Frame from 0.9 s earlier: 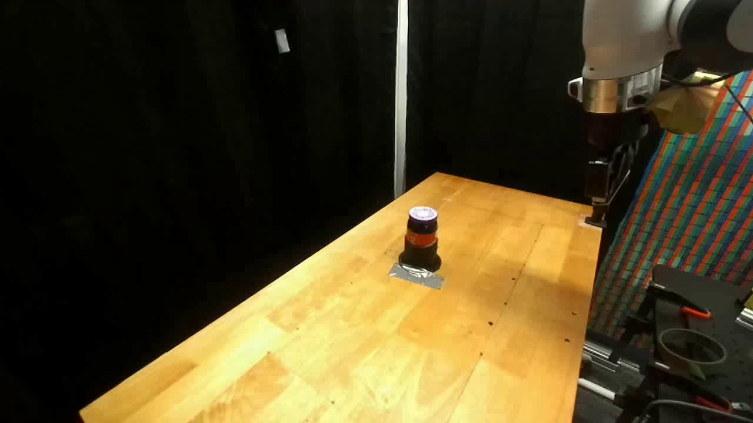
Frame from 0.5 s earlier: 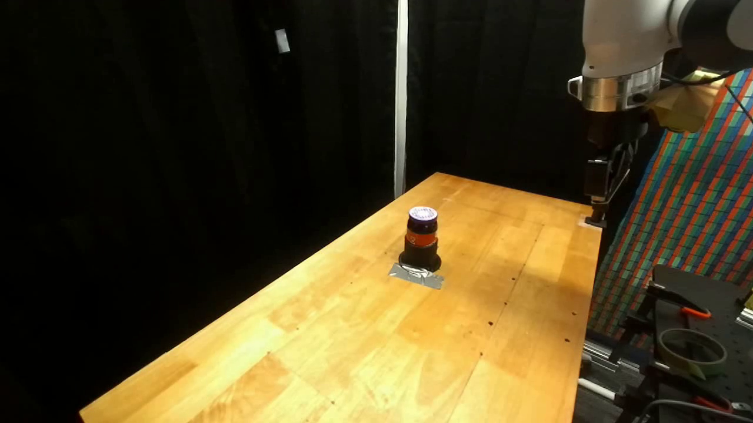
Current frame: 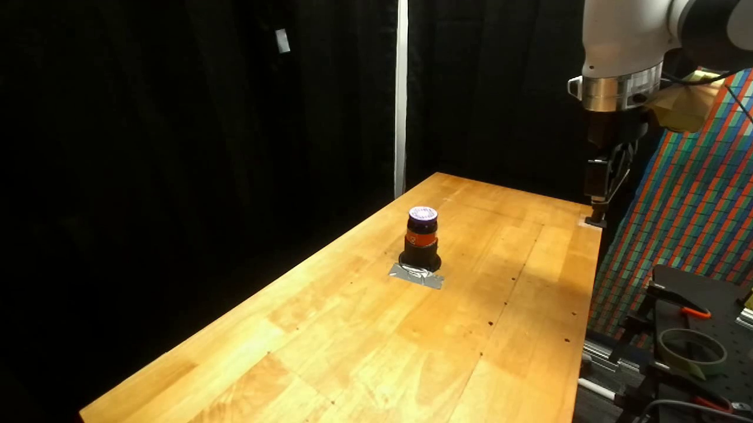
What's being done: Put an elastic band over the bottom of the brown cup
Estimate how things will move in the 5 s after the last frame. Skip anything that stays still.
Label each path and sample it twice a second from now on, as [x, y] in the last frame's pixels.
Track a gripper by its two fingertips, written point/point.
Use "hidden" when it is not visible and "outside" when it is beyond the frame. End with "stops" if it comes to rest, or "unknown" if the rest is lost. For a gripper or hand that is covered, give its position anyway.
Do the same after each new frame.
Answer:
elastic band: [605, 197] [567, 189] [513, 192] [458, 197] [411, 202] [413, 210] [421, 216] [430, 217] stops
gripper: [617, 181]/[599, 207] [580, 175]/[562, 199] [480, 173]/[457, 189] [433, 189]/[408, 202] [424, 201]/[398, 213] [424, 208]/[399, 221] [434, 215]/[409, 229] [445, 216]/[423, 230] [449, 222]/[427, 237] [448, 227]/[433, 237] [452, 230]/[450, 231]

